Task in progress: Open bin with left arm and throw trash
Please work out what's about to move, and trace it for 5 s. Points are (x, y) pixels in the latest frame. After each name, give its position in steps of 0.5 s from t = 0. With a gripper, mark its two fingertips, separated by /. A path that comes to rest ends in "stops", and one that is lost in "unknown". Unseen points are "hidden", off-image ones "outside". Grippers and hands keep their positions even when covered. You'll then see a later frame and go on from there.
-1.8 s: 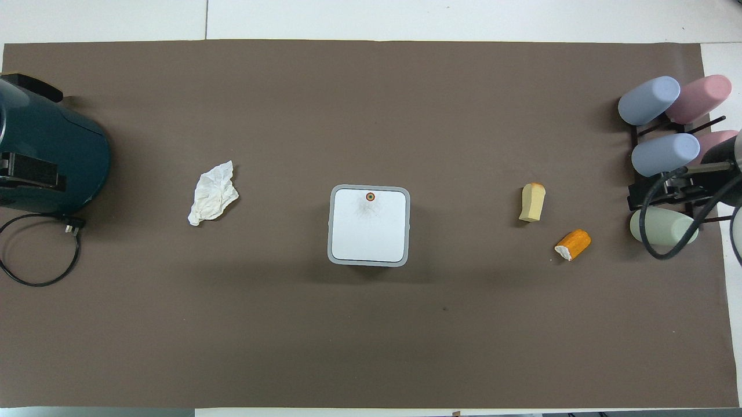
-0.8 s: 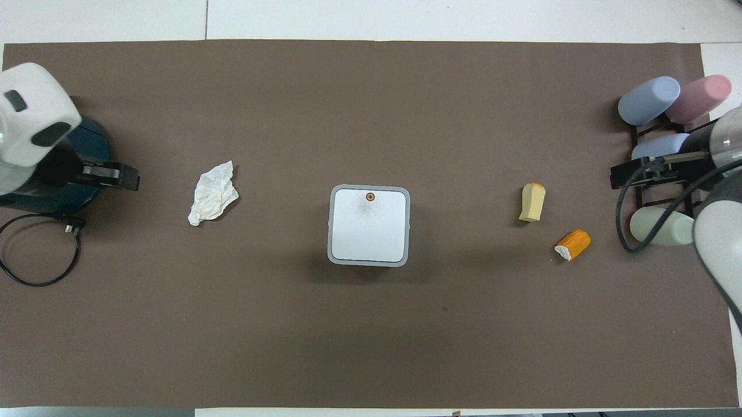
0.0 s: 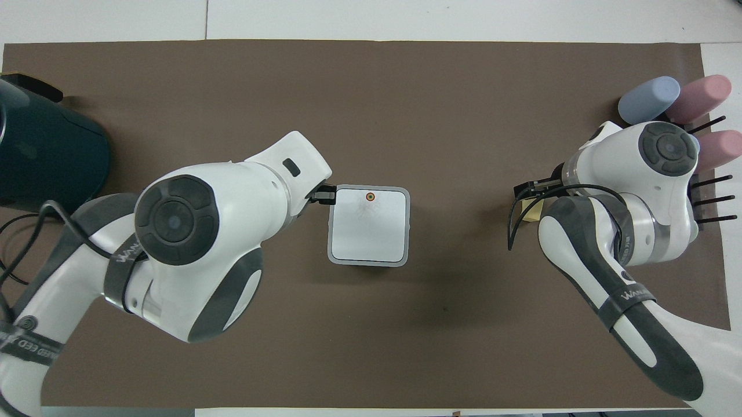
pale yellow food piece: (532, 202) (532, 202) (532, 201) (520, 196) (426, 209) (362, 230) (352, 236) (370, 236) (375, 231) stops
robot's left gripper: (312, 183)/(312, 183) (366, 194)/(366, 193) (368, 198)/(368, 198) (310, 241)/(310, 241) (219, 219)/(216, 219) (147, 191)/(100, 193) (78, 173)/(16, 175) (145, 165)/(93, 163) (207, 183)/(164, 182) (229, 198)/(198, 198) (224, 193)/(221, 194)
robot's right gripper: (563, 189)/(521, 195) (548, 201)/(516, 204) (532, 203)/(529, 204) (522, 187)/(519, 187) (402, 205)/(399, 204) (363, 244)/(361, 244) (388, 236)/(355, 227) (402, 226)/(356, 214) (470, 174)/(422, 180) (570, 167)/(526, 174) (590, 222)/(548, 205)

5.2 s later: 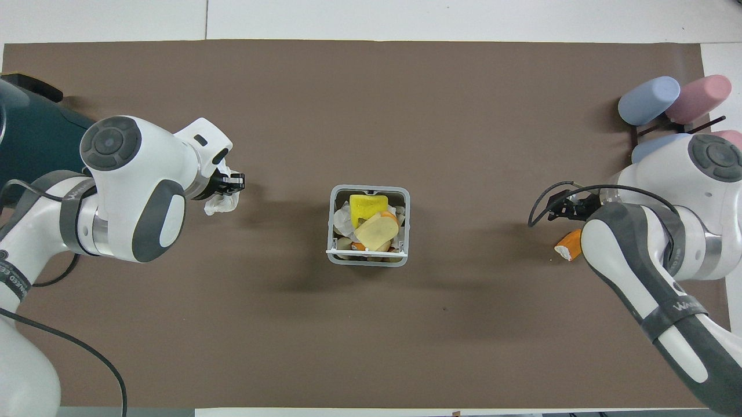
crumpled white tissue: (220, 189) (332, 195) hidden hidden (373, 223) (374, 220) (368, 217) (367, 215) (370, 213) stops
orange bread piece: (573, 244) (573, 244) (570, 242) (565, 224) (531, 193) (455, 201) (387, 222) (355, 236) stops
robot's left gripper: (232, 181)/(228, 181) (343, 186)/(340, 186) (380, 222)/(377, 222) (375, 221)/(372, 222) (380, 213)/(358, 219) (377, 211)/(331, 225) (285, 200)/(235, 212) (169, 193)/(114, 201) (86, 186)/(22, 192) (62, 179)/outside (59, 183)/outside
robot's right gripper: (594, 240)/(554, 221) (590, 250)/(554, 231) (576, 245)/(559, 238) (573, 224)/(555, 219) (545, 189)/(525, 184) (468, 200)/(450, 191) (400, 213)/(385, 198) (369, 245)/(354, 228) (379, 243)/(355, 215) (459, 193)/(423, 174) (624, 164)/(567, 163)

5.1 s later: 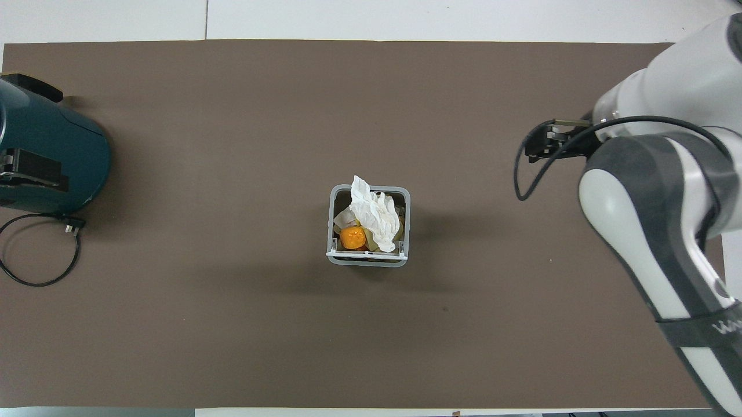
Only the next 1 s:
robot's right gripper: (646, 171)/(586, 172) (709, 183)/(642, 189) (702, 178)/(636, 187)

